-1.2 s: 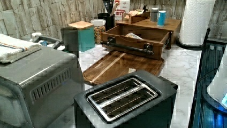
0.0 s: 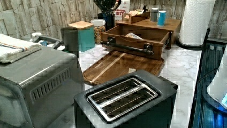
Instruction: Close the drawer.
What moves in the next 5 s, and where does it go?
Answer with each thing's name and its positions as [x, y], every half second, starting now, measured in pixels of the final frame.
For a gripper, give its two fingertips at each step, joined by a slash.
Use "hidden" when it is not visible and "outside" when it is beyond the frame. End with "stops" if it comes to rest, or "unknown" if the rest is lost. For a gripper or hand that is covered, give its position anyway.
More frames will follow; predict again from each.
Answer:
wooden drawer with black handle: [136, 41] [136, 41] [136, 41] [136, 41] [136, 40] [138, 38] [141, 35] [144, 33] [146, 31] stops
black robot gripper: [110, 28]/[108, 27] [112, 40]/[111, 40] [118, 51]/[116, 50] [122, 56]/[120, 56] [124, 57]/[122, 56] [128, 53]/[127, 52] [131, 49]/[129, 49] [134, 46]/[132, 45] [137, 42]/[135, 41] stops

